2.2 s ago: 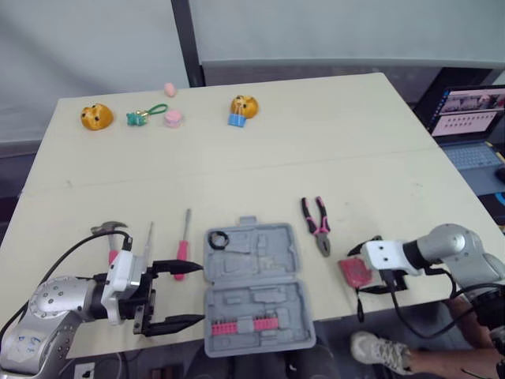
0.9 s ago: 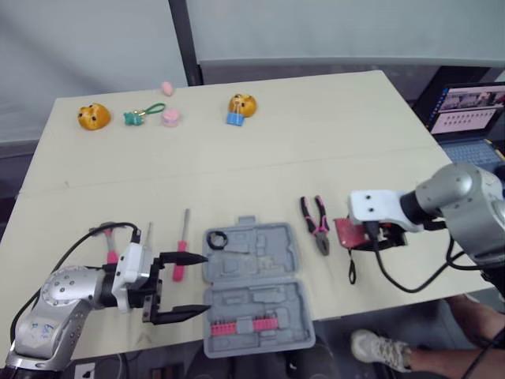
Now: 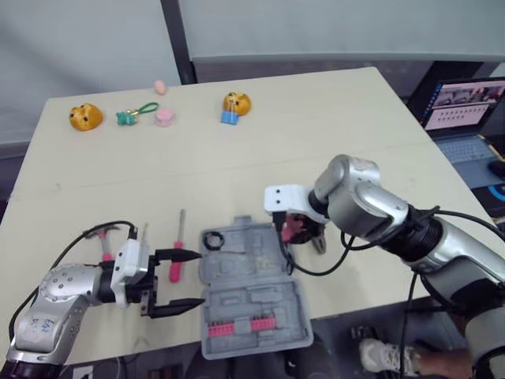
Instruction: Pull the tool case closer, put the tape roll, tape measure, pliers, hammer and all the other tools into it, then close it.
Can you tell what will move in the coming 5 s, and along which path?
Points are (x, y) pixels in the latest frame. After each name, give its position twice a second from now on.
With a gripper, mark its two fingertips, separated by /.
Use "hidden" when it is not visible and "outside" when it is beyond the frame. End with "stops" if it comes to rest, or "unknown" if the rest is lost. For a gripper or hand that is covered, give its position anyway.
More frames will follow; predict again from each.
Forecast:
pink tape measure: (292, 228) (280, 231) (271, 236) stops
right gripper: (289, 217)/(291, 243) (277, 220)/(280, 246) (269, 225)/(272, 251) (267, 223)/(271, 249) (269, 216)/(273, 247) (278, 204)/(276, 239) (278, 213)/(276, 230) (276, 221)/(273, 232) (274, 224)/(272, 234) stops

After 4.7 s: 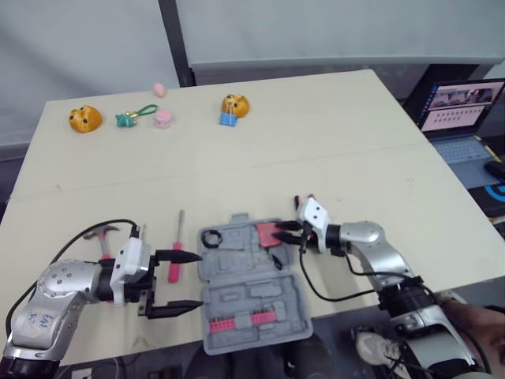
left gripper: (203, 258)/(204, 302) (202, 258)/(203, 302) (201, 254)/(205, 297) (193, 252)/(200, 293) (164, 273)/(178, 310) (165, 271)/(178, 311) (179, 262)/(188, 304) (198, 251)/(203, 295) stops
right gripper: (274, 225)/(271, 235) (275, 227)/(272, 236) (281, 227)/(278, 237) (306, 232)/(301, 242) (343, 296)/(336, 309) (365, 294)/(346, 316) (360, 272)/(333, 290) (339, 242)/(310, 249) (329, 234)/(310, 240) (322, 237)/(305, 242) (317, 237)/(304, 241)

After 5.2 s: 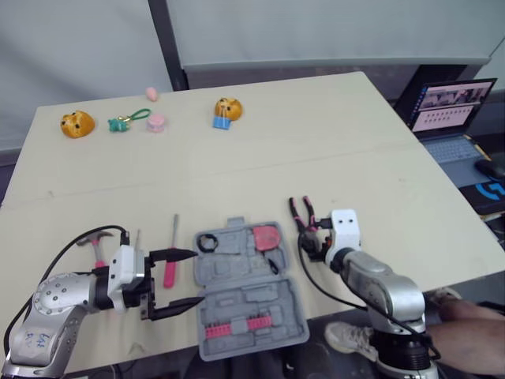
pink and black pliers: (305, 225) (304, 223) (291, 237) (279, 250) (265, 258) (248, 258) (236, 259) (229, 262) stops
left gripper: (199, 253)/(205, 298) (198, 253)/(206, 296) (185, 259)/(191, 301) (171, 264)/(176, 306) (162, 268)/(166, 310) (158, 269)/(164, 312) (156, 271)/(164, 315) (157, 273)/(165, 318) (158, 272)/(167, 317) (161, 270)/(169, 316) (166, 267)/(175, 313)
right gripper: (316, 237)/(305, 241) (314, 237)/(306, 240) (309, 242)/(304, 248) (303, 247)/(301, 255) (293, 250)/(293, 260) (275, 250)/(276, 259) (261, 251)/(262, 260) (254, 254)/(255, 262) (253, 254)/(254, 263) (255, 252)/(257, 266) (253, 245)/(253, 258)

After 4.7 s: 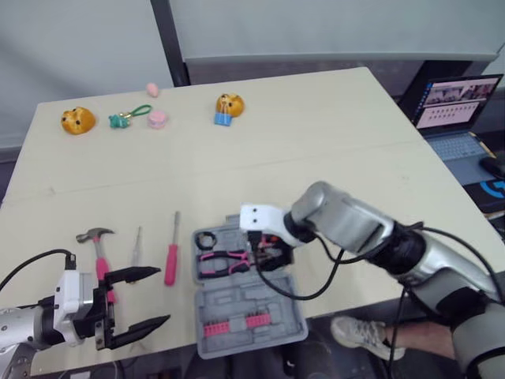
left gripper: (162, 269)/(170, 316) (170, 265)/(178, 310) (174, 260)/(181, 305) (174, 261)/(181, 306) (173, 263)/(181, 307) (173, 265)/(181, 309) (173, 250)/(185, 285) (177, 256)/(187, 280) (183, 275)/(188, 288) (191, 290)/(191, 293) (200, 285)/(200, 288)
right gripper: (257, 249)/(260, 268) (250, 242)/(249, 252) (234, 251)/(234, 255) (234, 255)/(234, 259) (233, 256)/(233, 260) (232, 257)/(232, 261) (276, 252)/(276, 256) (303, 259)/(303, 262) (320, 274)/(320, 277) (328, 283)/(328, 286) (305, 270)/(305, 273)

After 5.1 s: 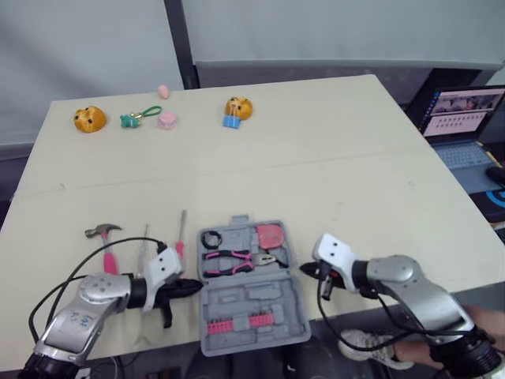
pink tape measure: (270, 236) (269, 236) (270, 231) (271, 223) (271, 218) (271, 215) stops
pink and black pliers: (235, 262) (235, 262) (237, 257) (239, 248) (239, 242) (239, 239) stops
grey tool case: (252, 286) (252, 286) (255, 280) (256, 269) (256, 263) (255, 260) stops
left gripper: (203, 283)/(203, 287) (208, 283)/(208, 285) (210, 277)/(210, 279) (213, 267)/(213, 269) (213, 260)/(213, 263) (213, 257)/(213, 259) (213, 255)/(213, 257) (212, 253)/(212, 255) (213, 252)/(213, 255) (212, 252)/(212, 255) (189, 250)/(189, 253)
right gripper: (299, 267)/(299, 269) (289, 270)/(289, 272) (288, 265)/(288, 267) (289, 254)/(289, 257) (287, 249)/(287, 251) (286, 246)/(286, 248) (286, 244)/(286, 246) (286, 242)/(286, 244) (286, 241)/(286, 243) (288, 241)/(288, 244) (309, 252)/(309, 254)

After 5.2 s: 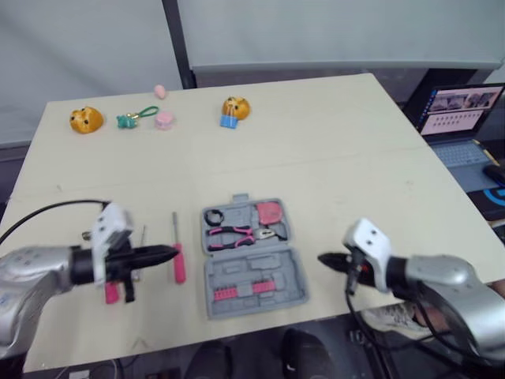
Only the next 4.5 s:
left gripper: (179, 249)/(179, 253) (155, 307)/(155, 310) (151, 328)/(152, 331) (132, 308)/(145, 316) (118, 273)/(146, 280) (107, 236)/(149, 241) (115, 235)/(157, 238) (120, 243)/(162, 246) (125, 247)/(166, 250) (129, 249)/(170, 251)
right gripper: (318, 257)/(318, 259) (334, 299)/(334, 302) (348, 315)/(348, 318) (360, 300)/(356, 319) (358, 265)/(348, 294) (353, 227)/(336, 264) (355, 224)/(338, 260) (362, 225)/(343, 261) (366, 227)/(346, 264) (368, 232)/(349, 269)

